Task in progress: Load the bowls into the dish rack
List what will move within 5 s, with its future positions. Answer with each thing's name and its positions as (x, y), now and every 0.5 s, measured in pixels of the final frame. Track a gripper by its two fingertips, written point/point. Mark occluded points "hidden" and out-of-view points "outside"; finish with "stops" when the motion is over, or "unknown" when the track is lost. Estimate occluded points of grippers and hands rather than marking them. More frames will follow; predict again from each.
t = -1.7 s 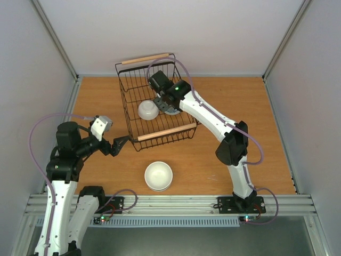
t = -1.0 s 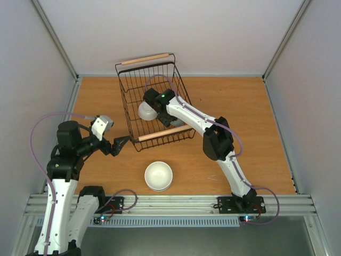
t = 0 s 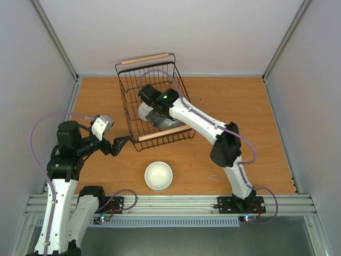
orange bowl with white inside: (158, 175) (158, 175) (158, 175) (158, 175) (158, 175) (157, 170) (144, 156) (135, 144) (131, 147) (132, 152) (132, 157)
robot's left gripper: (113, 122)/(128, 136) (114, 122)/(129, 136) (114, 122)/(129, 136) (115, 122)/(129, 136) (115, 122)/(129, 136) (120, 126)/(132, 140) (125, 132)/(134, 147) (128, 135)/(134, 145) (130, 139)/(130, 140) (132, 144)/(133, 145) (133, 147)/(133, 148)
robot's right gripper: (149, 119)/(164, 104) (161, 126)/(173, 117) (162, 169)/(167, 163) (161, 167)/(164, 165) (163, 168)/(163, 167) (161, 161)/(161, 161) (147, 145)/(147, 145) (138, 132)/(138, 132) (132, 137)/(133, 135) (143, 163)/(152, 144) (133, 167)/(140, 150)

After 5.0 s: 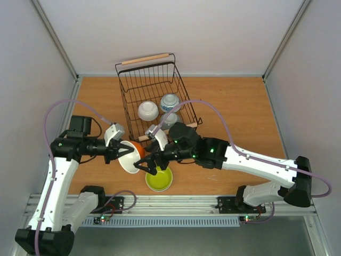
orange bowl with white inside: (132, 157) (131, 157) (129, 157) (131, 150) (137, 125) (144, 114) (150, 121) (150, 124) (148, 126) (146, 127) (145, 127)
robot's left gripper: (133, 147)/(133, 148) (133, 148)/(133, 149) (129, 148)/(130, 149) (127, 136)/(135, 154) (113, 124)/(129, 139) stops
robot's right gripper: (133, 167)/(141, 150) (130, 162)/(136, 148) (132, 159)/(135, 152) (133, 155)/(138, 147) (133, 121)/(143, 112) (132, 116)/(142, 107) (141, 124)/(149, 114) (141, 126)/(149, 114) (137, 132)/(148, 116) (135, 131)/(146, 115) (157, 104)/(169, 96)

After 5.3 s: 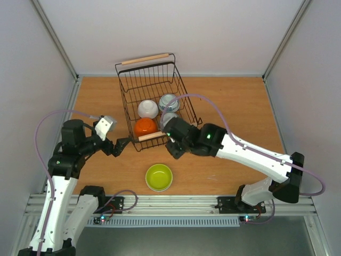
lime green bowl: (159, 177) (159, 177) (160, 177) (159, 178) (159, 178) (159, 178) (159, 178) (162, 180) (165, 182) stops
wide white bowl: (159, 178) (159, 178) (160, 178) (159, 179) (159, 179) (159, 179) (159, 179) (162, 180) (165, 182) stops
robot's right gripper: (163, 144)/(166, 140) (162, 167)/(164, 165) (160, 169)/(161, 168) (159, 176)/(163, 170) (163, 178)/(168, 172) (164, 177)/(167, 173) (165, 177)/(168, 174) (166, 177)/(168, 175) (169, 174)/(169, 174) (167, 176)/(171, 171) (165, 178)/(169, 173)

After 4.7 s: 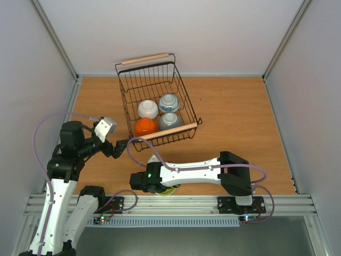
lime green bowl: (165, 182) (165, 182) (165, 182) (166, 182) (166, 182) hidden hidden (168, 185) (170, 183) hidden (163, 160)
wide white bowl: (165, 182) (165, 182) (165, 182) (166, 182) (166, 182) hidden hidden (168, 183) (171, 183) (172, 180) (173, 180)
robot's left gripper: (115, 124)/(131, 139) (115, 124)/(131, 139) (115, 124)/(131, 139) (115, 124)/(131, 139) (115, 124)/(131, 139) (115, 124)/(131, 139) (115, 124)/(131, 139) (115, 124)/(131, 139) (115, 124)/(130, 139) (118, 126)/(132, 142) (127, 134)/(136, 151)
robot's right gripper: (166, 177)/(170, 172) (167, 179)/(170, 174) (169, 178)/(170, 176) (170, 175)/(170, 175) (168, 179)/(174, 172) (168, 182)/(173, 176) (171, 182)/(174, 178) (173, 180)/(174, 179) (174, 175)/(175, 174) (177, 166)/(177, 166) (168, 149)/(168, 149)

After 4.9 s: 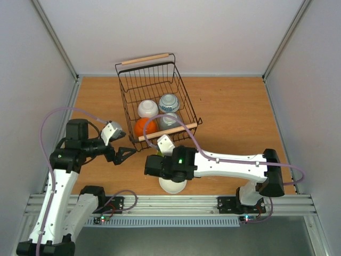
lime green bowl: (166, 163) (149, 146) (137, 141) (137, 150) (138, 155) (137, 156) (137, 154) (142, 134) hidden hidden (156, 87)
robot's left gripper: (126, 133)/(135, 150) (128, 136)/(136, 152) (129, 139)/(130, 140) (131, 141)/(132, 141) (133, 146)/(133, 147) (133, 147)/(133, 147) (131, 146)/(132, 146) (124, 132)/(134, 149) (114, 124)/(130, 139) stops
robot's right gripper: (171, 154)/(171, 154) (153, 137)/(153, 137) (138, 135)/(138, 135) (137, 148)/(153, 130) (140, 157)/(152, 140) (134, 162)/(144, 146) (134, 160)/(139, 154) (133, 149)/(140, 141) (132, 102)/(142, 96) (144, 90)/(153, 83) (146, 91)/(153, 83)

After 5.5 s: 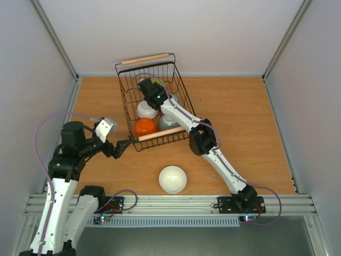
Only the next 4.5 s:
wide white bowl: (173, 180) (173, 180) (173, 180) (173, 180) (173, 180) (172, 178) (168, 170) (150, 159) (140, 153) (133, 152)
robot's left gripper: (116, 125)/(131, 140) (116, 125)/(131, 140) (117, 125)/(132, 140) (120, 126)/(133, 141) (120, 127)/(134, 142) (121, 128)/(134, 143) (124, 131)/(135, 146) (127, 134)/(136, 149) (130, 138)/(134, 146) (129, 142)/(129, 142)
robot's right gripper: (148, 92)/(153, 83) (145, 95)/(155, 82) (145, 82)/(159, 70) (174, 118)/(187, 111) (175, 172)/(186, 165) (178, 179)/(181, 177) (176, 167)/(176, 167) (154, 150)/(154, 150) (143, 141)/(143, 140) (131, 139)/(133, 137)

